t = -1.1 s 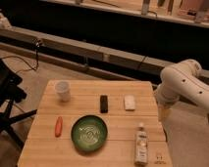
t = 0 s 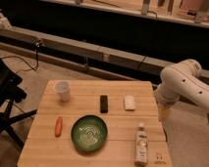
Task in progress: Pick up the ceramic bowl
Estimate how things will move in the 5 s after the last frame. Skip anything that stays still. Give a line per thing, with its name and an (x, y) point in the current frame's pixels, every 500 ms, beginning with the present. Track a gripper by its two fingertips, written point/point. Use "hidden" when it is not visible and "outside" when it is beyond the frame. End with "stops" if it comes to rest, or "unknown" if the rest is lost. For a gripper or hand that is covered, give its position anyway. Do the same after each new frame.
robot's right gripper: (162, 120)/(156, 97) (162, 120)/(156, 97) (156, 120)/(150, 97) (152, 120)/(146, 97) (149, 121)/(142, 98) (145, 121)/(137, 98) (139, 121)/(130, 98) (135, 121)/(125, 99) (132, 121)/(118, 100) (127, 122)/(112, 103) (122, 124)/(105, 107)

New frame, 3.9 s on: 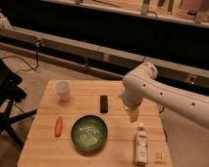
robot's right gripper: (132, 121)/(120, 100) (128, 122)/(113, 102) (123, 123)/(106, 106) (121, 126)/(102, 110) (119, 127)/(99, 114) (118, 129)/(98, 117) (118, 131)/(98, 120) (118, 132)/(98, 122) stops

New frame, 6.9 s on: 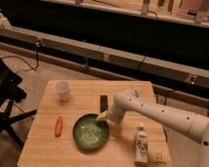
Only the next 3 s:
green ceramic bowl: (91, 132) (92, 128) (91, 123) (87, 121) (89, 117) (88, 113) (89, 110)
robot's right gripper: (118, 131)/(99, 122) (113, 129)/(104, 125) (109, 127)/(107, 127) (101, 124)/(100, 124) (104, 119)/(103, 119) (108, 116)/(106, 115) (106, 113)/(105, 113)

